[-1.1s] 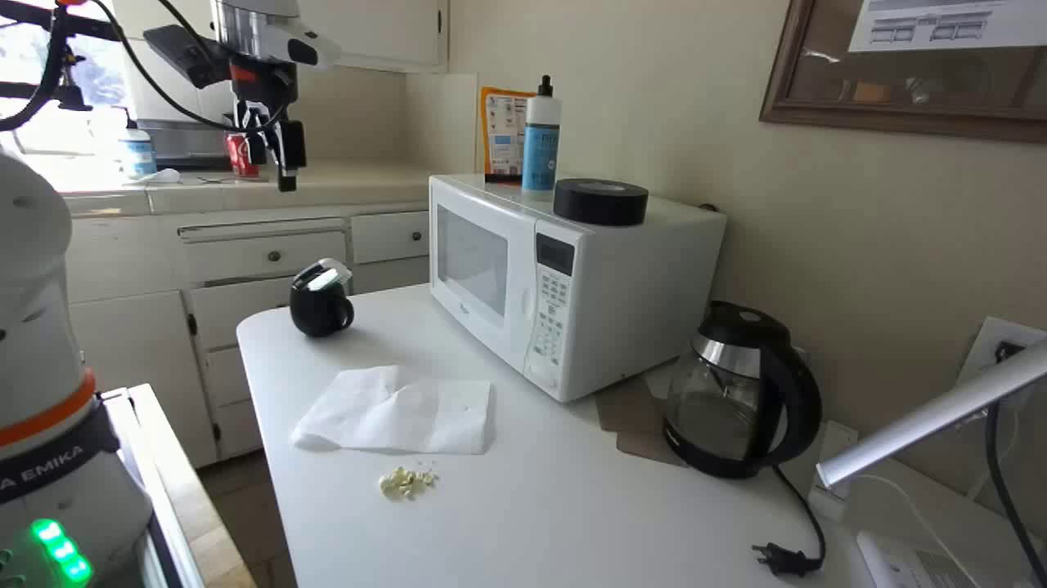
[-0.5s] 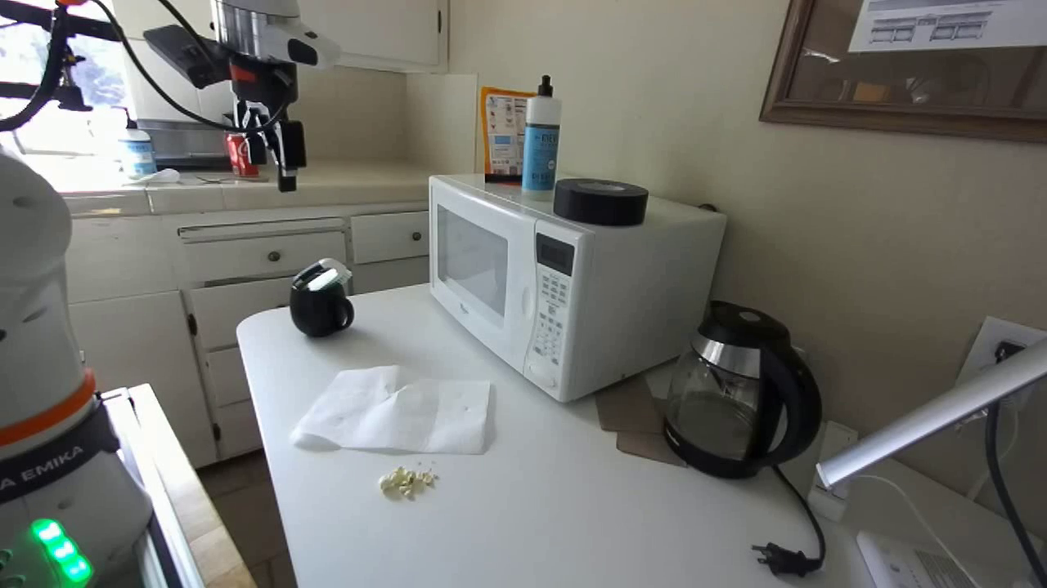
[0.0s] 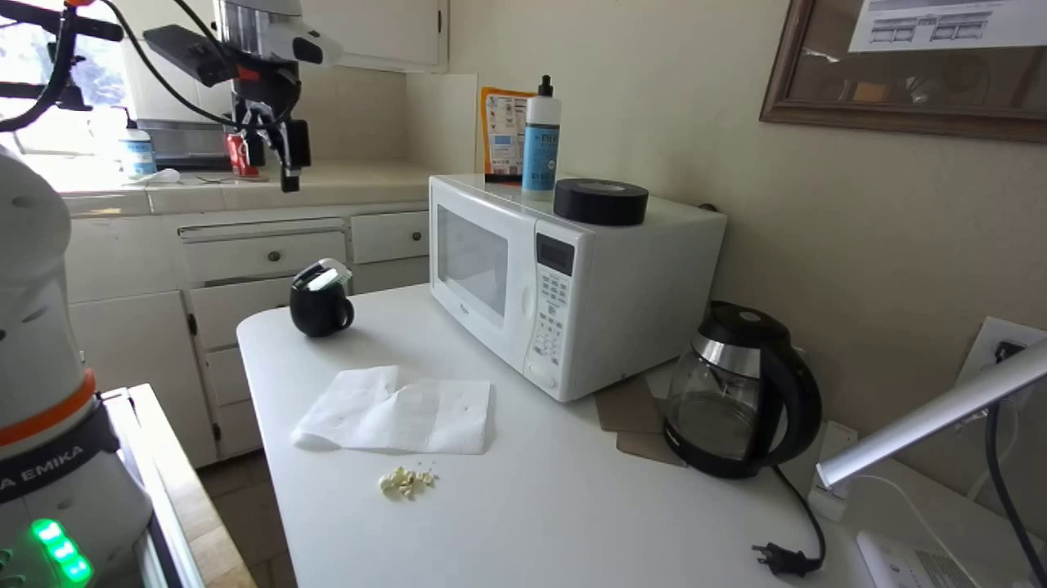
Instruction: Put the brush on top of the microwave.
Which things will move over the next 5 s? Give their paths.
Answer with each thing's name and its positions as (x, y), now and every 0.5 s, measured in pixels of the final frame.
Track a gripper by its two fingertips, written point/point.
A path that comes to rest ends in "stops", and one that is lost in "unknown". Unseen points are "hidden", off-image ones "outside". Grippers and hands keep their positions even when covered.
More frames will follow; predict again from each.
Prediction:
pale green scrub brush: (326, 279) (326, 279) (326, 279) (326, 279) (326, 279) (326, 279) (326, 280) (326, 280) (328, 269) (336, 251) (365, 205)
gripper: (291, 191)/(259, 169) (346, 218)/(296, 199) (377, 236)/(323, 220) (371, 234)/(326, 214) (343, 265)/(319, 242) (330, 269)/(313, 244) (325, 272)/(321, 248) (319, 281)/(319, 271) (319, 276)/(319, 269) (326, 247)/(325, 241) (352, 197)/(352, 189)

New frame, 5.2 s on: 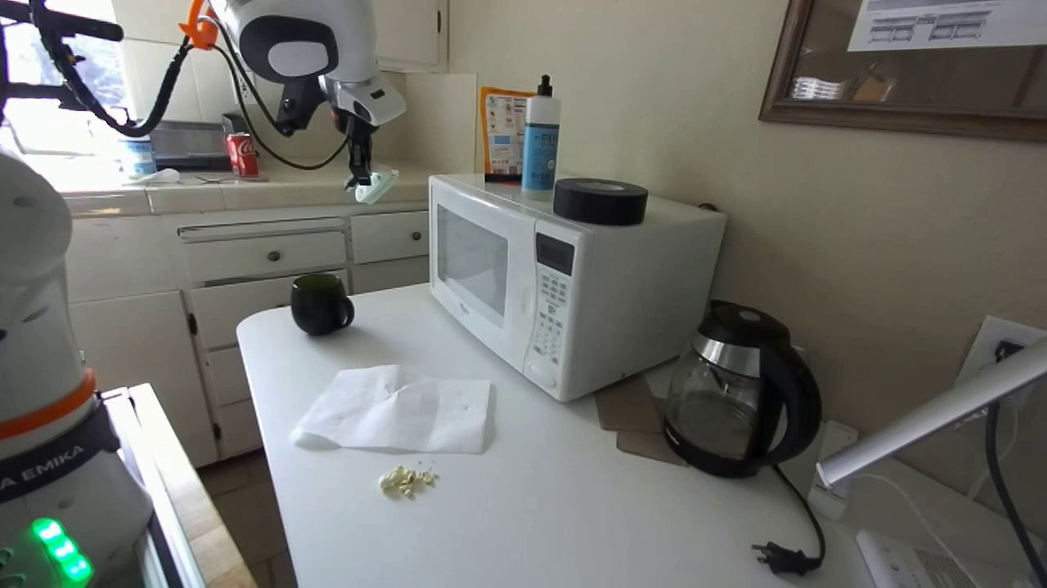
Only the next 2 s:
pale green scrub brush: (376, 186) (398, 162) (455, 134) (490, 150) (497, 167)
gripper: (365, 184)/(365, 176) (386, 156)/(388, 147) (443, 133)/(448, 123) (480, 151)/(487, 143) (488, 165)/(497, 157)

